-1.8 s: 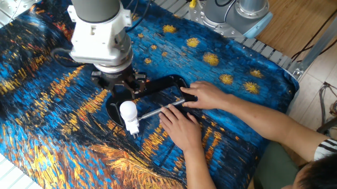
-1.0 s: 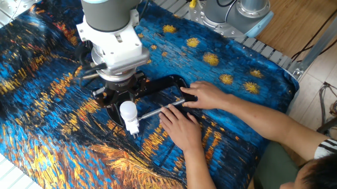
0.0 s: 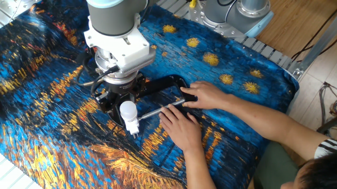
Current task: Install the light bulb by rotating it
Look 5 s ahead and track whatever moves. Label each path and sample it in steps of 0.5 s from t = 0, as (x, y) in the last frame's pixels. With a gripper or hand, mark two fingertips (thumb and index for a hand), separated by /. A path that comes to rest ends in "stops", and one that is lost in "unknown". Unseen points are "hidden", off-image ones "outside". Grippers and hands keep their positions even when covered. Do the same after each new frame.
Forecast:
white light bulb: (128, 111) (128, 111) (127, 111) (128, 111) (128, 111) (129, 111) (129, 111) (128, 110) (126, 110) (123, 110) (117, 109)
white plug-in bulb socket: (133, 126) (132, 126) (131, 127) (131, 127) (131, 127) (131, 127) (131, 127) (130, 127) (128, 126) (125, 125) (120, 124)
hand on the left: (188, 113)/(169, 105) (188, 113)/(168, 106) (187, 113)/(168, 106) (187, 113)/(168, 106) (187, 113)/(168, 106) (187, 113)/(168, 106) (187, 113)/(168, 106) (187, 113)/(168, 106) (187, 114)/(166, 106) (185, 114)/(164, 107) (185, 118)/(162, 110)
hand on the right: (183, 104)/(181, 89) (183, 105)/(181, 89) (183, 106)/(180, 90) (183, 106)/(180, 90) (183, 106)/(180, 90) (183, 106)/(180, 90) (183, 106)/(180, 90) (183, 106)/(180, 90) (182, 107)/(180, 92) (182, 110)/(179, 94) (182, 114)/(179, 99)
gripper: (133, 100)/(114, 111) (135, 101)/(116, 112) (136, 102)/(117, 113) (137, 103)/(119, 114) (137, 105)/(120, 115) (134, 107)/(122, 114) (130, 110)/(123, 113) (126, 112)/(123, 113) (121, 113)/(120, 114) (119, 113)/(118, 113) (118, 114)/(118, 114)

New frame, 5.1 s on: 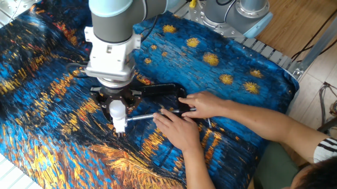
hand on the left: (185, 118)/(162, 110) (185, 118)/(162, 109) (185, 118)/(162, 109) (185, 118)/(163, 109) (185, 118)/(163, 109) (185, 118)/(163, 109) (168, 118)/(146, 115) (135, 115)/(116, 120) (138, 117)/(120, 121) (155, 120)/(136, 121) (170, 121)/(152, 117)
gripper: (118, 114)/(118, 114) (119, 111)/(119, 111) (122, 112)/(110, 109) (129, 109)/(109, 105) (131, 103)/(109, 102) (131, 96)/(108, 100) (128, 97)/(106, 104) (125, 99)/(104, 108) (125, 100)/(103, 109) (125, 101)/(105, 109) (125, 101)/(106, 110)

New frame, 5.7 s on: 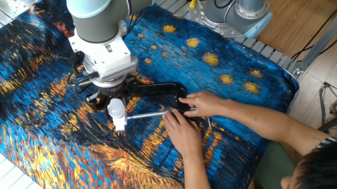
gripper: (125, 102)/(108, 111) (125, 103)/(109, 110) (123, 104)/(111, 109) (122, 105)/(112, 109) (120, 105)/(111, 108) (118, 106)/(110, 108) (117, 107)/(110, 107) (115, 108)/(109, 107) (116, 108)/(111, 106) (127, 105)/(106, 98) (127, 99)/(107, 95)

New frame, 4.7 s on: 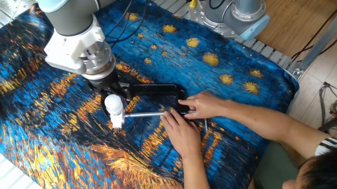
gripper: (128, 103)/(108, 97) (127, 97)/(106, 94) (128, 93)/(105, 95) (124, 92)/(100, 98) (123, 93)/(101, 101) (124, 95)/(104, 104) (124, 97)/(107, 106) (123, 99)/(109, 106) (121, 100)/(109, 105) (121, 102)/(109, 105) (119, 105)/(108, 107)

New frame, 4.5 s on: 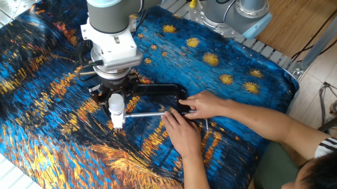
white light bulb: (116, 103) (116, 104) (114, 106) (111, 108) (109, 110) (109, 108) stops
gripper: (121, 102)/(109, 105) (119, 105)/(108, 107) (115, 108)/(104, 108) (113, 109)/(103, 108) (115, 111)/(102, 108) (125, 103)/(101, 99) (126, 100)/(103, 97) (118, 90)/(95, 90) (115, 91)/(92, 96) (116, 93)/(94, 101) (118, 96)/(98, 105)

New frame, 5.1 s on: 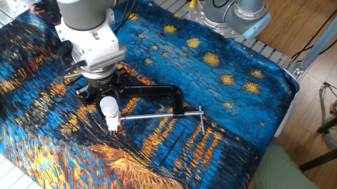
gripper: (118, 96)/(98, 106) (118, 98)/(99, 108) (117, 99)/(101, 107) (117, 101)/(104, 106) (117, 103)/(106, 106) (116, 105)/(105, 107) (115, 106)/(105, 106) (116, 106)/(99, 104) (120, 101)/(99, 98) (120, 97)/(97, 96) (119, 93)/(95, 98)

